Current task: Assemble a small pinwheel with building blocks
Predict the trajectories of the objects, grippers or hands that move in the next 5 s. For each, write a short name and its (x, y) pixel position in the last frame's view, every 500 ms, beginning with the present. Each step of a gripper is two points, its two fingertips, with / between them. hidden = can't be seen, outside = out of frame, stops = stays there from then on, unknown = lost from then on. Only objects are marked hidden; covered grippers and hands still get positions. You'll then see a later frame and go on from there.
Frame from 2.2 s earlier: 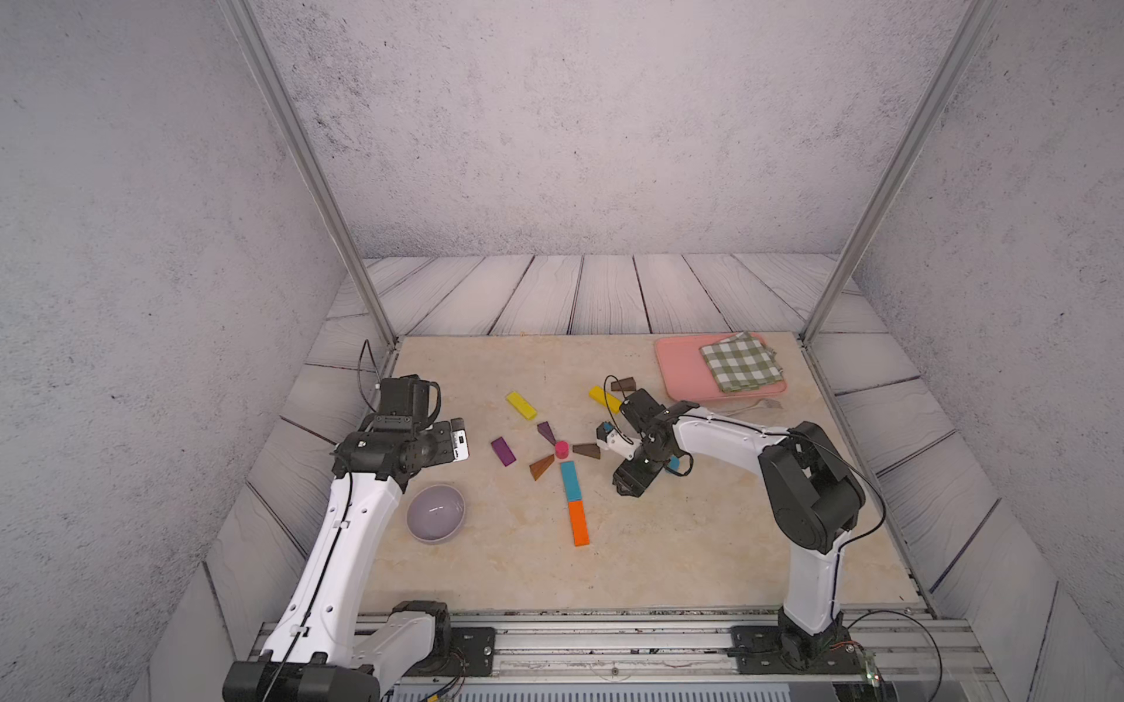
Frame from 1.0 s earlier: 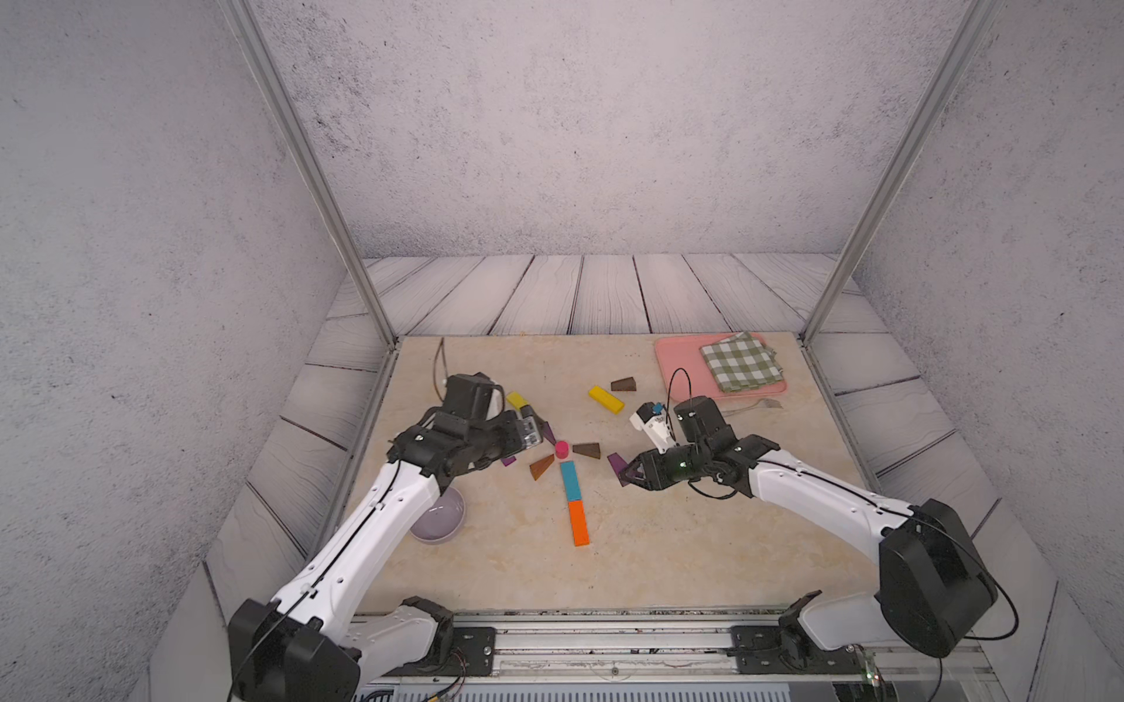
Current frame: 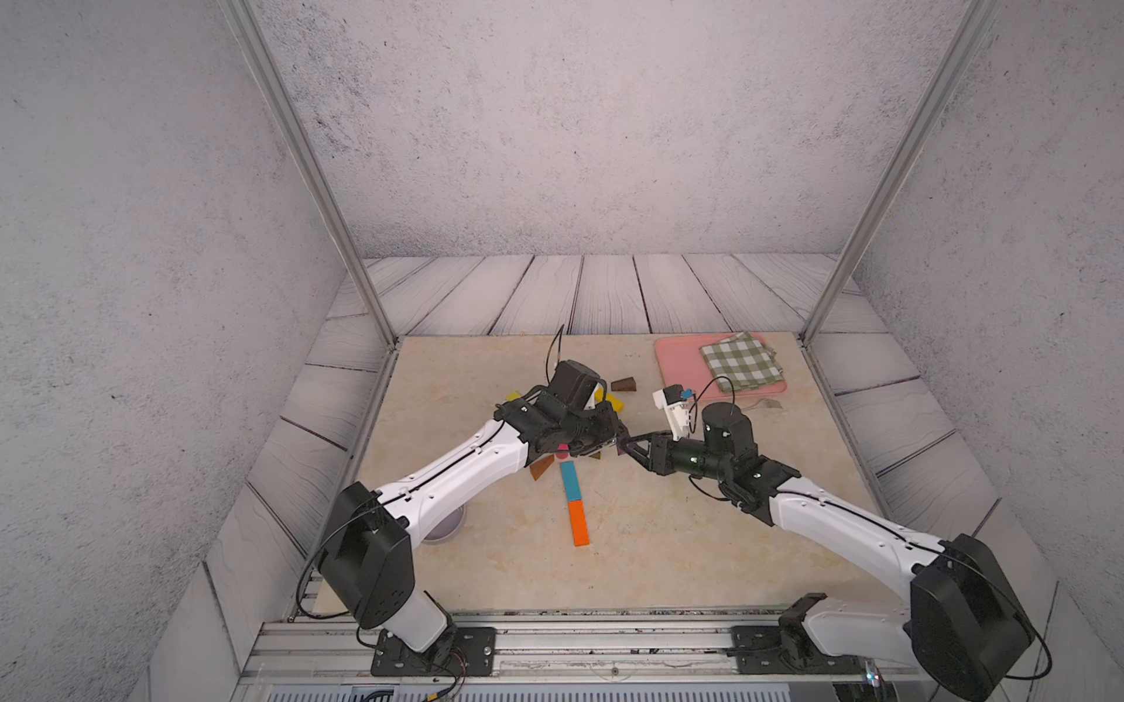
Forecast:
purple wedge block: (622, 441) (620, 436) (606, 448) (636, 475) (640, 471) stops
robot's left gripper: (620, 436)/(627, 432) (615, 425)/(622, 423) (609, 444)/(616, 448) (640, 473)/(642, 481) (646, 466)/(648, 474) (649, 470)/(650, 477) (650, 469)/(651, 476) (652, 465)/(654, 475) (648, 456)/(654, 483) (639, 423)/(654, 464) (445, 443)/(485, 424)
robot's right gripper: (620, 444)/(628, 443) (622, 448)/(641, 444) (711, 447)/(750, 460) (739, 442)/(777, 467) (735, 444)/(771, 469) (736, 444)/(771, 469) (737, 444)/(772, 469) (737, 444)/(772, 468) (736, 444)/(770, 468) (734, 445)/(768, 468) (730, 442)/(764, 461)

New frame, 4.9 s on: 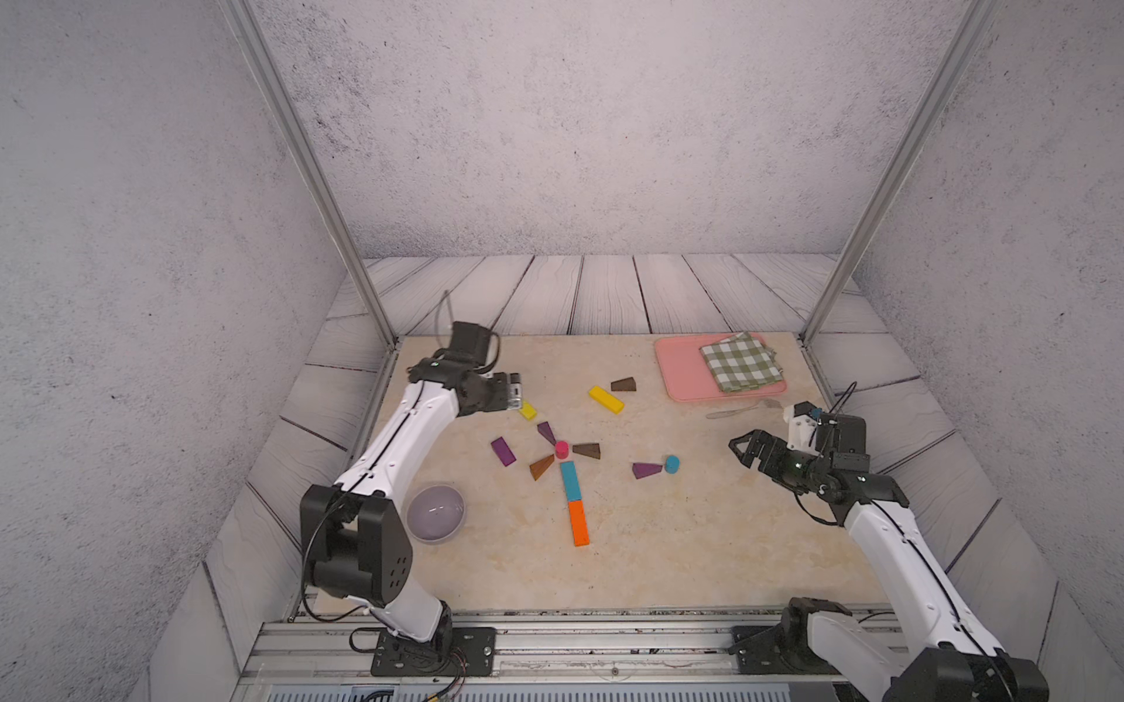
purple wedge block: (502, 451) (502, 451) (502, 451) (502, 451) (505, 446) (538, 410) (603, 390) (648, 397) (662, 404) (666, 408) (671, 411)
robot's left gripper: (477, 403)/(521, 399) (471, 459)/(497, 442) (487, 454)/(516, 440) (493, 457)/(511, 448) (496, 451)/(509, 446) (525, 403)/(537, 399) (602, 384)/(609, 381) (641, 395)/(648, 392) (654, 405)/(662, 401) (659, 411)/(667, 407) (655, 414)/(677, 404)
robot's right gripper: (731, 443)/(766, 463) (729, 445)/(763, 463) (729, 445)/(762, 463) (729, 445)/(762, 464) (729, 445)/(762, 464) (719, 440)/(745, 454) (667, 444)/(684, 444) (662, 430)/(678, 431) (657, 420)/(671, 420) stops

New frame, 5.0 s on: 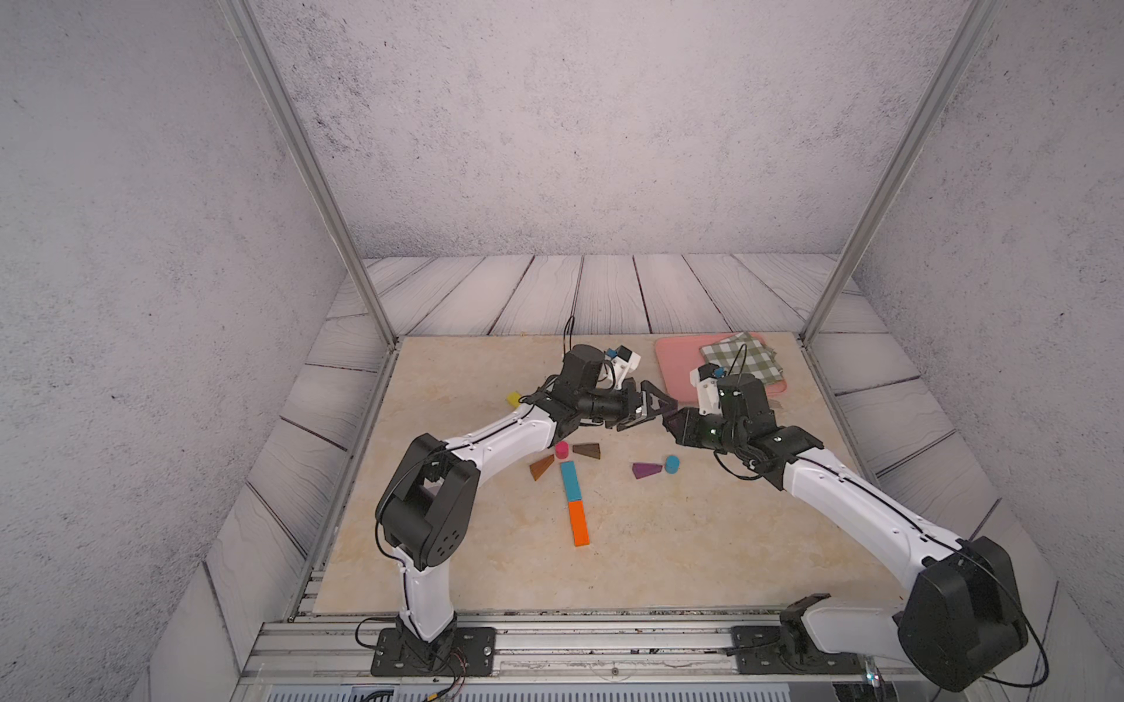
purple wedge block: (671, 411) (696, 419) hidden hidden hidden hidden hidden hidden hidden (671, 439) (671, 439)
robot's left gripper: (656, 414)/(677, 404) (594, 398)/(621, 382) (519, 413)/(552, 395) (512, 415)/(545, 397) (515, 421)/(547, 402) (515, 424)/(547, 405) (514, 425)/(546, 406) (513, 426)/(545, 408) (509, 426)/(541, 408) (502, 426)/(535, 407) (572, 355)/(612, 359)
robot's right gripper: (664, 421)/(670, 422) (691, 430)/(697, 432) (687, 443)/(693, 446) (673, 437)/(679, 439) (667, 441)/(673, 443) (668, 445)/(674, 447) (667, 446)/(674, 448) (665, 448)/(677, 452) (663, 450)/(683, 455) (659, 421)/(688, 423) (697, 420)/(734, 425)

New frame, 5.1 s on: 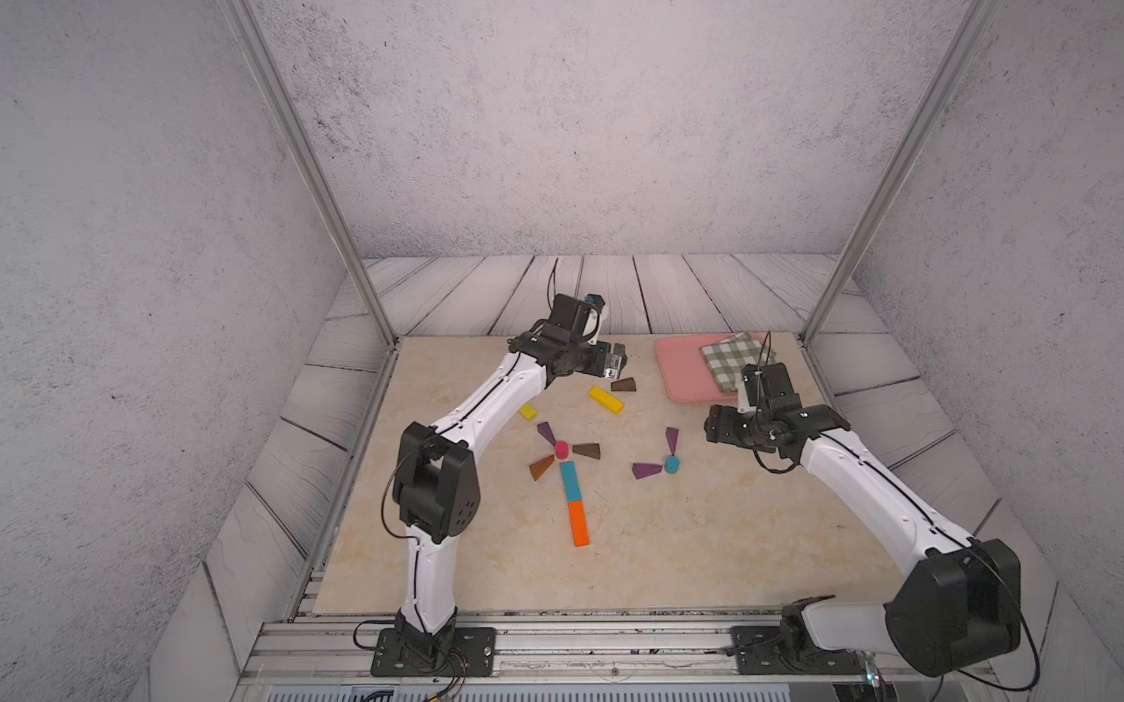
robot's left gripper: (586, 352)/(625, 360) (611, 373)/(639, 392) (604, 372)/(629, 396) (550, 342)/(588, 356) (480, 411)/(525, 405) (468, 453)/(513, 442) (472, 459)/(516, 449) stops
robot's right gripper: (704, 426)/(741, 433) (711, 435)/(749, 444) (706, 439)/(743, 447) (659, 385)/(693, 380) (633, 393)/(654, 368) (634, 401)/(650, 373) (636, 410)/(647, 384) (630, 394)/(641, 366) (622, 395)/(626, 371) (627, 395)/(628, 384) (644, 385)/(651, 377)

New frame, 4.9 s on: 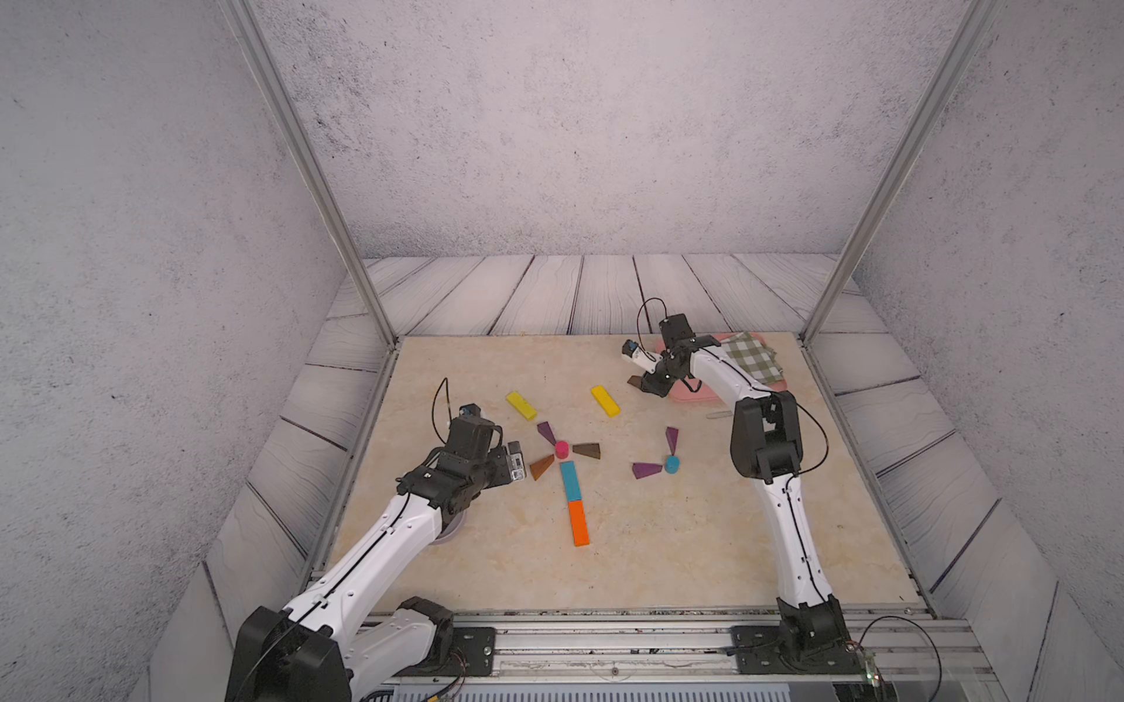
dark brown wedge block: (639, 383) (678, 355) (688, 394) (696, 436) (690, 482) (686, 503) (685, 507) (692, 507) hidden (673, 491) (667, 485)
robot's left gripper: (477, 465)/(520, 455) (476, 462)/(520, 451) (476, 463)/(519, 451) (477, 464)/(520, 452) (480, 464)/(522, 452) (484, 465)/(525, 453) (484, 465)/(526, 453) (483, 464)/(525, 452) (492, 459)/(532, 447) (515, 450)/(552, 440) (597, 430)/(630, 429)
robot's right gripper: (641, 388)/(647, 378) (676, 361)/(688, 357) (704, 403)/(718, 403) (695, 444)/(706, 450) (693, 486)/(705, 493) (682, 509)/(695, 514) (683, 511)/(696, 516) (689, 511)/(722, 515) (685, 519)/(713, 517) (683, 513)/(697, 514) (656, 486)/(665, 489)

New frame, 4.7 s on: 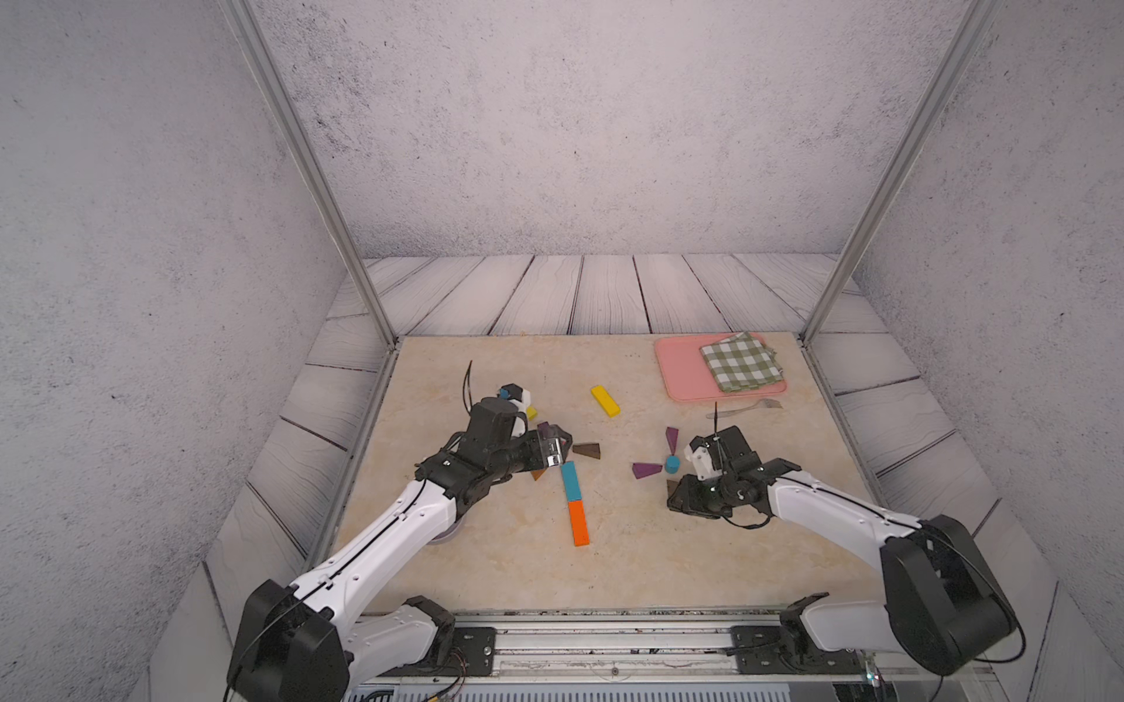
robot's left gripper: (533, 445)/(571, 438) (625, 444)/(655, 444) (649, 456)/(664, 457) (654, 466)/(671, 465) (664, 470)/(670, 470) (653, 468)/(659, 467) (679, 488)/(685, 488) (674, 497)/(679, 496) (665, 491)/(683, 490) (601, 456)/(648, 449) (477, 456)/(520, 438)
robot's right gripper: (668, 504)/(681, 507) (655, 481)/(662, 483) (657, 483)/(664, 485) (661, 488)/(670, 490) (660, 489)/(671, 491) (701, 485)/(743, 495) (745, 457)/(791, 476) (743, 455)/(789, 474) (745, 455)/(791, 474) (715, 468)/(754, 479) (675, 522)/(709, 519)

